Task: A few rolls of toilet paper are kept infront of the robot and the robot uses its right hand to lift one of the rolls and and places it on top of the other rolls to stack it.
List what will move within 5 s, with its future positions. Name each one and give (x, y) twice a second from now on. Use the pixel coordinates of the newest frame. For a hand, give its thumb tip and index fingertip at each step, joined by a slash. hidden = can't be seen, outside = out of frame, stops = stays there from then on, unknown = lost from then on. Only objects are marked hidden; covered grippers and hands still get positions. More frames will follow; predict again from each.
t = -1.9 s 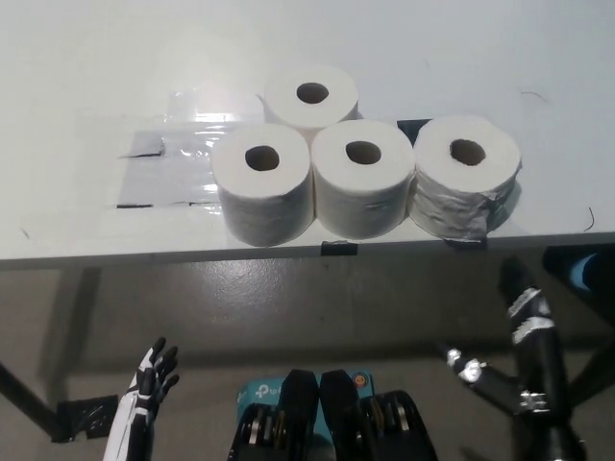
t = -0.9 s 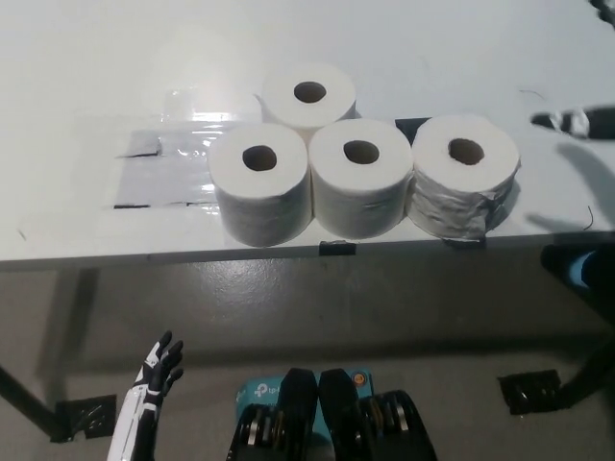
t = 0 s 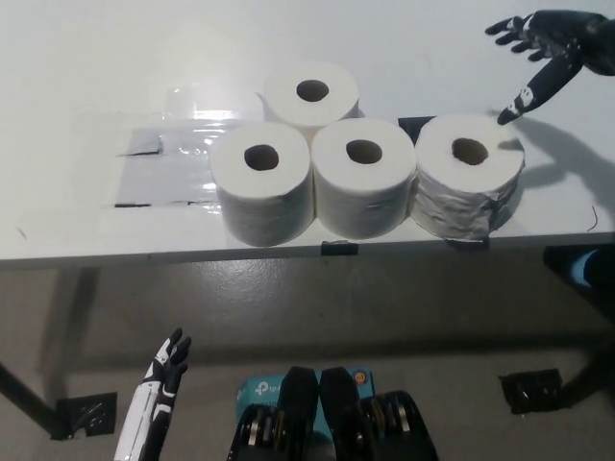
wrinkled white toilet paper roll: (467, 178) (467, 178) (467, 178) (467, 178) (467, 178) (467, 178) (467, 178) (468, 178) (474, 180) (485, 172) (512, 167)
left robot hand: (174, 365)/(180, 329) (179, 359)/(179, 322) (179, 360)/(178, 324) (179, 363)/(177, 328) (179, 365)/(177, 330) (179, 368)/(176, 333) (179, 370)/(176, 335) (176, 370)/(174, 335) (167, 371)/(167, 331) (159, 364)/(159, 323) (154, 365)/(154, 324)
right robot hand: (499, 122)/(485, 32) (480, 145)/(460, 65) (480, 144)/(455, 71) (478, 148)/(450, 77) (475, 155)/(448, 83) (472, 159)/(449, 93) (469, 162)/(444, 104) (467, 160)/(448, 106) (475, 158)/(468, 117) (500, 150)/(496, 115) (541, 174)/(539, 137)

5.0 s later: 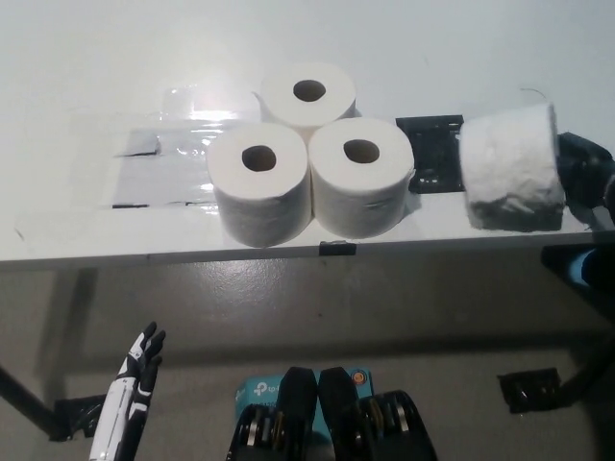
wrinkled white toilet paper roll: (512, 167) (555, 121) (529, 32) (441, 7) (389, 40) (378, 55) (351, 68) (350, 84) (361, 97) (359, 100) (351, 101)
left robot hand: (154, 365)/(154, 324) (146, 382)/(146, 343) (142, 382)/(143, 343) (140, 377)/(143, 337) (140, 373)/(142, 334) (142, 371)/(144, 330) (147, 365)/(148, 324) (151, 367)/(150, 322) (156, 366)/(153, 320) (157, 364)/(155, 316) (161, 362)/(159, 313)
right robot hand: (541, 174)/(539, 137) (585, 162)/(579, 128) (557, 67)/(558, 35) (476, 20)/(472, 0) (424, 22)/(413, 0) (409, 30)/(395, 0) (380, 44)/(370, 2) (368, 55)/(360, 10) (367, 64)/(361, 18) (356, 76)/(335, 19) (343, 73)/(331, 4)

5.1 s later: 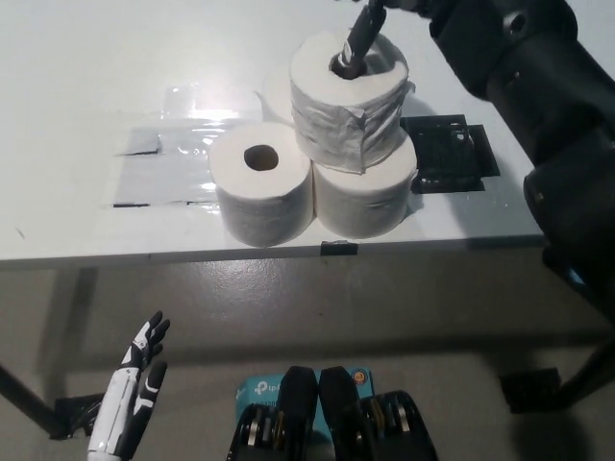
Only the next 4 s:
left robot hand: (162, 362)/(160, 312) (170, 362)/(167, 312) (175, 341)/(172, 294) (185, 297)/(182, 255) (183, 287)/(180, 248) (170, 292)/(167, 257) (155, 317)/(156, 281) (138, 324)/(147, 286) (130, 321)/(144, 285)
right robot hand: (340, 71)/(332, 0) (323, 21)/(322, 0) outside (483, 85)/(518, 18) (535, 194)/(571, 81) (521, 285)/(584, 173) (453, 338)/(518, 234) (406, 358)/(459, 263) (408, 360)/(462, 268)

